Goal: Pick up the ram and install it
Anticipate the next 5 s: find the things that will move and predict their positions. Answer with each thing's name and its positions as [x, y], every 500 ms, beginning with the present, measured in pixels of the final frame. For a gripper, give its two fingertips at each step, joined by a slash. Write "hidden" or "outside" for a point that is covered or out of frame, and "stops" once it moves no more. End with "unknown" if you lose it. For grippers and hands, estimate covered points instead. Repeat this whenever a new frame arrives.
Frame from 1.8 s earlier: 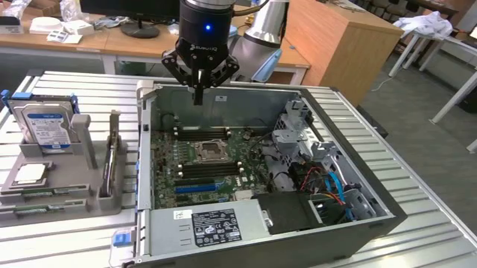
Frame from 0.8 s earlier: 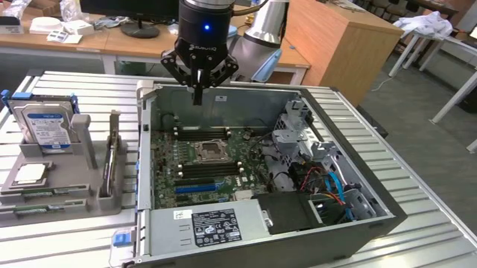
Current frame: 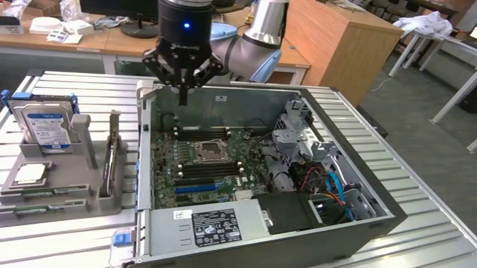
black robot gripper: [181, 105]/[186, 105] [168, 105]/[173, 105] [155, 106]/[159, 106] [140, 107]/[145, 107] [125, 108]/[130, 108] [110, 109]/[115, 109] [94, 110]/[100, 110] [77, 111]/[83, 111] [60, 112]/[66, 112] [42, 113]/[48, 113] [32, 113]/[38, 113]

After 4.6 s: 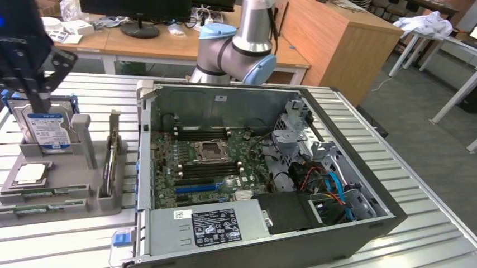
black robot gripper: [38, 113]/[44, 113] [31, 113]/[37, 113] [27, 113]/[33, 113] [27, 113]/[32, 113] [26, 113]/[32, 113] [26, 113]/[32, 113] [26, 114]/[32, 114] [26, 114]/[32, 114] [24, 115]/[30, 114] [21, 116]/[27, 115] [20, 117]/[26, 116]

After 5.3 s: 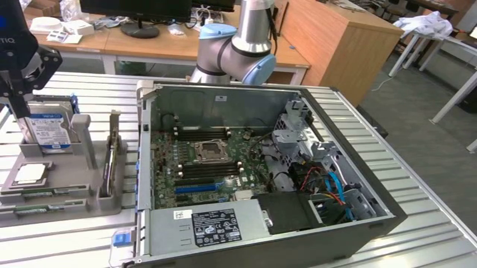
black robot gripper: [19, 117]/[25, 116] [19, 117]/[25, 117] [20, 118]/[26, 117] [20, 118]/[26, 117] [22, 122]/[28, 120] [24, 125]/[29, 123] [25, 129]/[31, 127] [27, 132]/[32, 130] [28, 135]/[33, 133] [28, 139]/[33, 136] [28, 143]/[32, 140]

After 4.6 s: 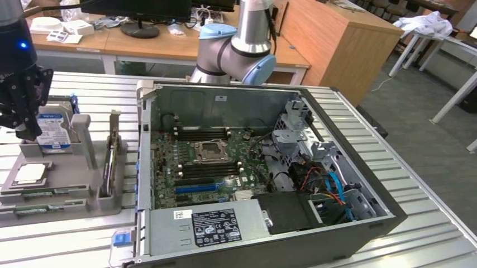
black robot gripper: [28, 139]/[33, 137] [28, 144]/[31, 141] [28, 148]/[31, 145] [29, 153]/[31, 150] [31, 155]/[32, 152] [33, 159]/[34, 156] [26, 161]/[27, 158] [23, 165]/[25, 162] [26, 171]/[27, 168] [29, 176]/[30, 173] [29, 184]/[30, 181]

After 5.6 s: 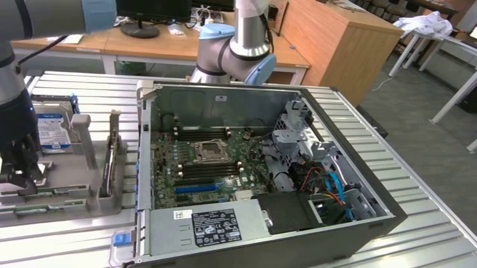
black robot gripper: [28, 194]/[28, 191] [27, 197]/[28, 194] [26, 199]/[27, 196] [26, 202]/[27, 198] [27, 206]/[28, 200] [27, 211]/[29, 202] [27, 215]/[30, 205] [30, 215]/[33, 204] [34, 213]/[37, 202] stops

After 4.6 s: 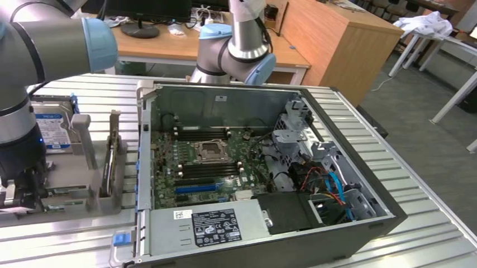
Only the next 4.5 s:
black robot gripper: [34, 213]/[37, 202] [34, 216]/[37, 205] [29, 218]/[32, 207] [27, 218]/[30, 207] stops

